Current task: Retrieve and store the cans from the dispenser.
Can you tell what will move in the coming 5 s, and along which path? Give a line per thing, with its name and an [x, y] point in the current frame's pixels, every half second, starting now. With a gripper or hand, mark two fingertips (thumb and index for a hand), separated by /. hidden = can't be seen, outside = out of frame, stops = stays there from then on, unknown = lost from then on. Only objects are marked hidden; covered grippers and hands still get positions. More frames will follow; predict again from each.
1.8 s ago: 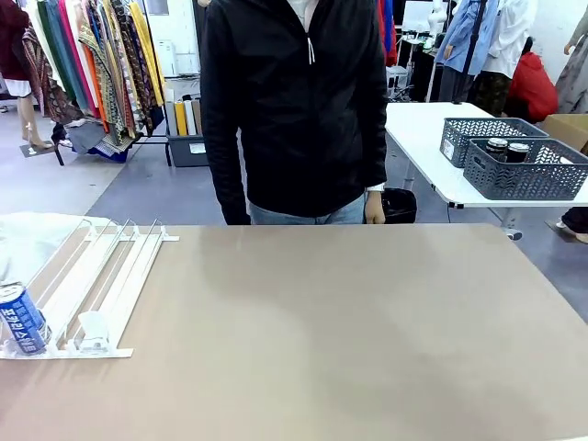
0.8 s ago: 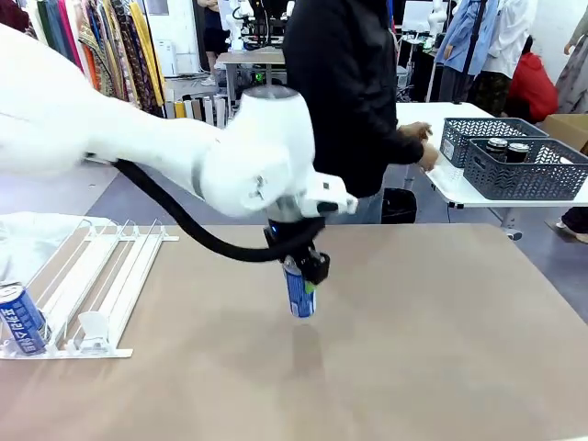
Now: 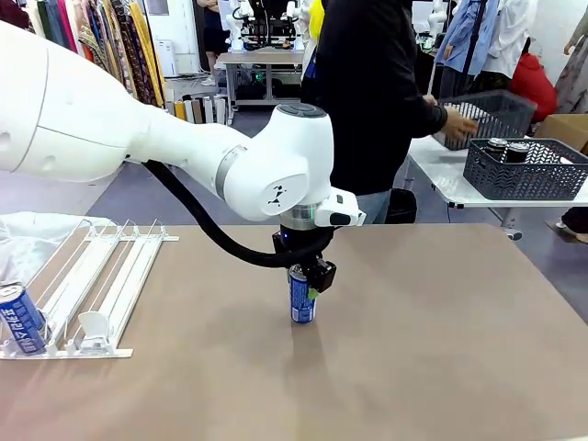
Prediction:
blue drink can: [302, 293] [306, 296] [307, 295] [307, 295] [307, 295] [307, 295] [307, 295] [307, 295] [307, 295] [356, 265] [455, 229]
gray plastic basket: [484, 120] [522, 101] [486, 230] [500, 276] stops
hand on the left: [465, 118]/[479, 129] [471, 103]/[489, 109] [416, 181]/[418, 206] [432, 213]/[428, 242] outside outside outside [267, 231]/[262, 243] [306, 268]/[291, 279] [371, 255]/[364, 266] [460, 209]/[476, 226]
hand on the right: [432, 103]/[438, 103] [467, 96]/[477, 92] [467, 179]/[477, 178] [479, 219]/[492, 219] [436, 223]/[446, 226] [392, 228]/[400, 234] [384, 229]/[392, 236] [386, 230]/[393, 237] [402, 227]/[408, 235] [412, 226]/[417, 233] outside
robot's left gripper: [313, 297]/[296, 281] [321, 297]/[296, 276] [317, 250]/[284, 230] [166, 161]/[137, 172] outside outside outside outside outside [14, 256]/outside [22, 269]/outside

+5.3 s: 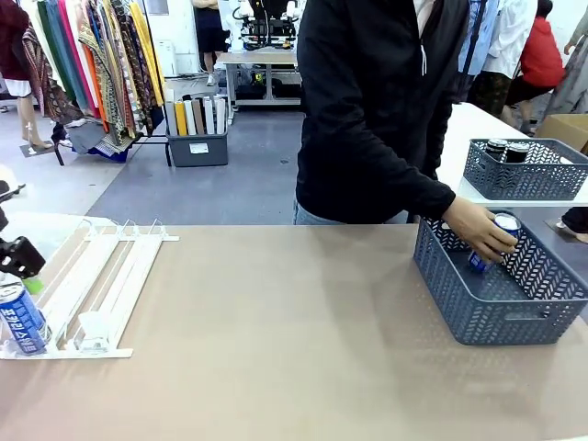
blue drink can: [22, 319] [22, 319] [22, 319] [22, 319] [23, 321] [7, 297] hidden hidden hidden hidden [284, 261]
hand on the left: [497, 218]/[517, 242] [487, 214]/[503, 223] [379, 188]/[387, 200] [275, 227]/[270, 239] [252, 232]/[246, 244] [263, 233]/[257, 246] [281, 232]/[275, 245] [306, 228]/[301, 241] [299, 229]/[293, 242] outside outside
hand on the right: outside [408, 224]/[413, 232] [385, 228]/[391, 235] [369, 225]/[377, 233] [360, 227]/[367, 236] [369, 224]/[376, 233] [380, 224]/[387, 233] outside [400, 234]/[405, 242] [388, 231]/[393, 240] [377, 229]/[383, 238]
robot's left gripper: [35, 290]/outside [41, 304]/outside [46, 305]/outside [40, 308]/[4, 309] [35, 310]/[5, 311] [23, 297]/outside outside outside outside [179, 199]/[158, 191] [297, 258]/[280, 247]

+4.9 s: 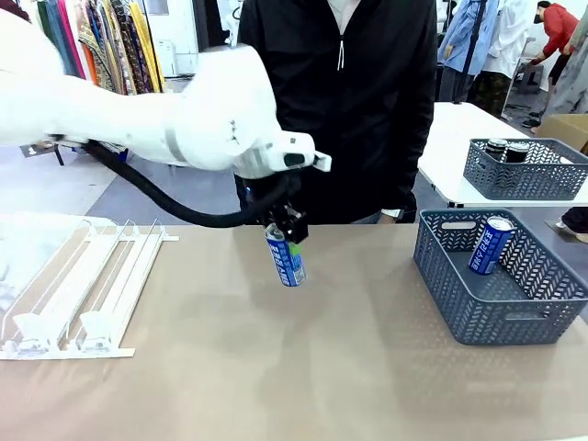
blue drink can: [285, 256] [280, 271] [285, 286] [288, 286] [289, 287] [289, 287] [316, 283] [381, 274] [447, 265] [473, 261] [473, 261]
hand on the left: outside outside outside outside [266, 218]/[259, 228] [294, 238]/[278, 249] [334, 262]/[317, 276] [387, 242]/[385, 254] [441, 221]/[453, 233] [367, 211]/[371, 223] [291, 216]/[287, 228]
hand on the right: [378, 229]/[383, 238] [376, 229]/[381, 238] [371, 229]/[378, 238] [365, 229]/[372, 238] [362, 229]/[369, 238] [370, 227]/[377, 236] [379, 226]/[385, 234] outside outside [374, 226]/[381, 234] [374, 226]/[381, 234]
robot's left gripper: [294, 251]/[277, 240] [291, 271]/[276, 259] [296, 284]/[280, 273] [303, 279]/[281, 263] [273, 207]/[244, 191] [118, 164]/[100, 173] outside outside stops

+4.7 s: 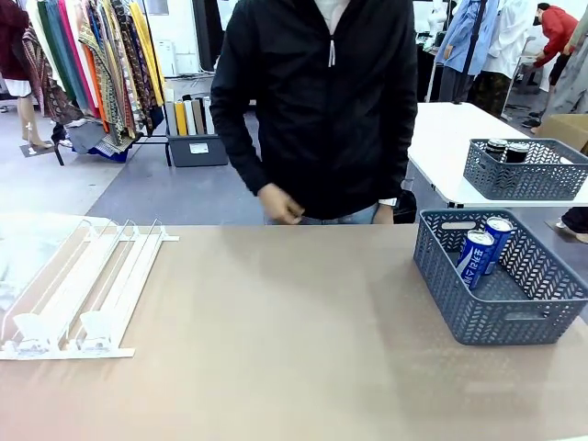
blue drink can: [492, 245] [492, 245] [492, 245] [492, 245] [492, 244] [511, 168] [513, 92] hidden hidden hidden [467, 137]
blue drink can: [473, 261] [473, 261] [473, 261] [473, 261] [473, 260] [506, 178] hidden hidden hidden hidden [479, 140]
gray plastic basket: [500, 276] [500, 276] [500, 276] [500, 276] [500, 275] [524, 186] [536, 95] [509, 124] [493, 142] stops
hand on the left: [303, 210]/[299, 221] [283, 220]/[278, 232] [308, 213]/[305, 224] [407, 206]/[409, 227] [437, 229]/[443, 259] [502, 154]/[517, 167] [528, 78]/[549, 83] [505, 103]/[520, 113] [457, 134]/[464, 148] [370, 177]/[371, 189] [284, 219]/[278, 230]
hand on the right: [374, 226]/[381, 234] [373, 225]/[381, 233] [407, 211]/[419, 215] [504, 202]/[526, 208] [520, 235]/[534, 233] [518, 140]/[534, 144] [488, 72]/[500, 70] outside outside outside [367, 223]/[375, 228]

